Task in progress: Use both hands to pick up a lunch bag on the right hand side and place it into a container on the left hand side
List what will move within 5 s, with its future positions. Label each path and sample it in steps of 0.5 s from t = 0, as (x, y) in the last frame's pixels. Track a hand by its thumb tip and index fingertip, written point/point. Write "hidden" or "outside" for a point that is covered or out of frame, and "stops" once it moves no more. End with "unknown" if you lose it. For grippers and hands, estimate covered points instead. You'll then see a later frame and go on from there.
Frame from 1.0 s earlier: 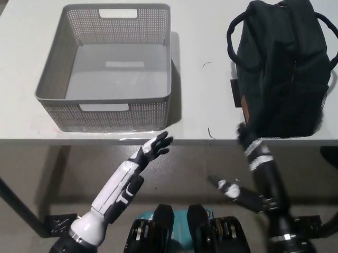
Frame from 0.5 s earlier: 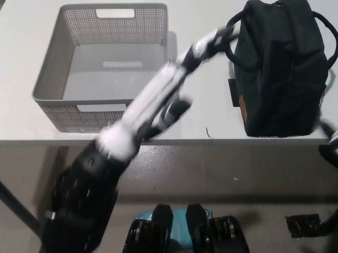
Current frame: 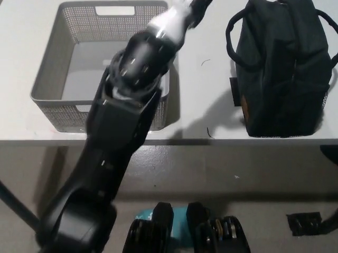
dark green lunch bag: (283, 67) (283, 67) (283, 67) (278, 66) (263, 61) (271, 42) (258, 19) (215, 3) (155, 1) (96, 4) (80, 24)
left robot hand: outside outside outside (225, 8)/(230, 7) (246, 34)/(240, 31) (251, 10)/(246, 9) outside outside outside outside outside
right robot hand: outside outside outside (324, 26)/(327, 17) (302, 30)/(301, 24) (315, 9)/(317, 7) outside outside outside outside outside

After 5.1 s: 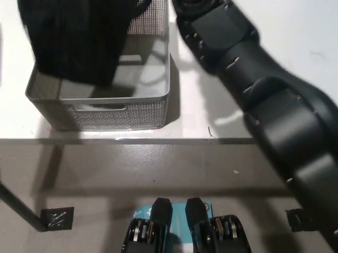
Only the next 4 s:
dark green lunch bag: (79, 29) (95, 47) (98, 48) (98, 48) (98, 48) (98, 48) (101, 50) stops
left robot hand: outside outside outside outside outside (40, 119)/(48, 98) (27, 196)/(45, 166) (19, 200)/(37, 166) (38, 220)/(48, 185)
right robot hand: outside outside outside outside (256, 0)/(298, 0) (285, 115)/(290, 86) (316, 194)/(327, 166) (334, 190)/(337, 166) (325, 208)/(316, 173)

